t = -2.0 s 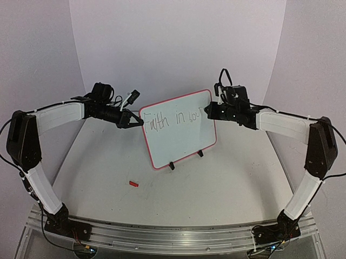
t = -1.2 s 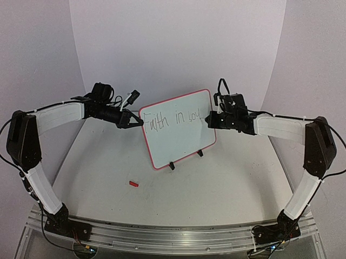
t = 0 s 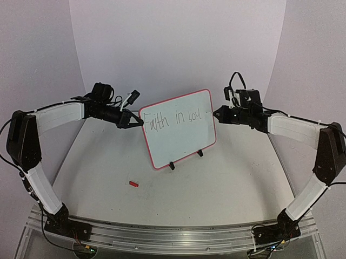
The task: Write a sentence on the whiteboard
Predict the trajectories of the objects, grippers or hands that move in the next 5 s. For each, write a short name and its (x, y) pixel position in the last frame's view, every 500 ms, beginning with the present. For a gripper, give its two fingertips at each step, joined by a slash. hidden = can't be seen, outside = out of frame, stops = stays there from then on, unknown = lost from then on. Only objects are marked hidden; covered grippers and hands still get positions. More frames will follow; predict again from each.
white marker pen: (216, 114) (211, 111) (209, 109) (209, 112) (209, 114) (209, 112) (210, 109) (212, 111) (212, 110) (211, 110) (211, 113)
right gripper: (213, 115)/(214, 112) (208, 112)/(209, 109) (206, 110)/(207, 108) (207, 113)/(207, 110) (207, 115)/(208, 113) (207, 112)/(208, 110) (208, 110)/(208, 107) (210, 112)/(211, 109) (209, 111)/(210, 109) (208, 111)/(209, 109) (208, 114)/(209, 112)

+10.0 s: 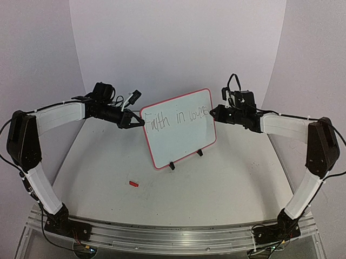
white marker pen: (212, 113) (211, 114) (213, 112) (214, 110) (216, 112) (217, 109) (218, 106) (217, 103) (216, 107) (217, 111) (218, 111)
right gripper: (210, 113)/(210, 111) (209, 114)/(210, 112) (210, 113)/(211, 110) (211, 111)/(212, 108) (214, 112)/(214, 110) (215, 110)/(215, 107) (216, 107)/(216, 105) (214, 104)/(215, 102) (214, 108)/(214, 105) (214, 112)/(215, 109) (216, 112)/(216, 109)

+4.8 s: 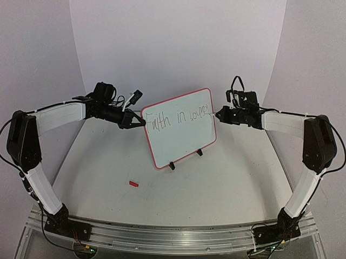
white marker pen: (218, 115) (218, 106) (219, 100) (218, 103) (218, 111) (219, 119) (222, 108) (220, 106) (218, 106) (217, 106) (220, 105)
right gripper: (215, 116)/(216, 113) (216, 107)/(217, 104) (216, 100)/(217, 98) (215, 103)/(216, 101) (216, 112)/(216, 109) (216, 120)/(217, 117) (220, 109)/(220, 106) (218, 106)/(218, 104) (215, 107)/(216, 104) (214, 106)/(215, 104) (217, 106)/(218, 103)

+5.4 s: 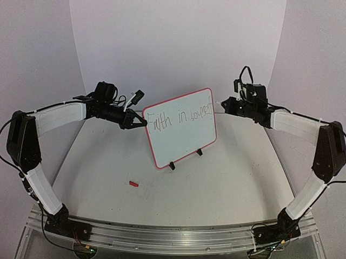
white marker pen: (223, 104) (223, 104) (186, 138) (175, 144) (168, 145) (168, 148) (170, 151) (171, 149) (172, 150) (173, 150) (174, 143)
right gripper: (221, 105)/(222, 103) (220, 105)/(221, 102) (183, 139)/(183, 137) (172, 145)/(172, 143) (165, 147)/(165, 144) (166, 149)/(166, 147) (167, 153)/(167, 150) (168, 151)/(168, 148) (169, 152)/(169, 149) (170, 152)/(170, 149) (171, 144)/(171, 142)

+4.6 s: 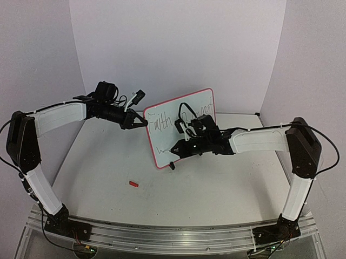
white marker pen: (173, 150) (175, 140) (175, 143) (176, 145) (176, 147) (176, 146) (177, 143) (176, 140) (175, 141) (178, 142) (179, 142)
right gripper: (170, 152)/(170, 149) (172, 142)/(172, 139) (173, 144)/(173, 142) (174, 146)/(174, 144) (174, 148)/(174, 146) (174, 147)/(174, 144) (175, 144)/(175, 142) (173, 142)/(173, 139) (172, 142)/(172, 140) (176, 143)/(176, 141) (177, 144)/(177, 141)

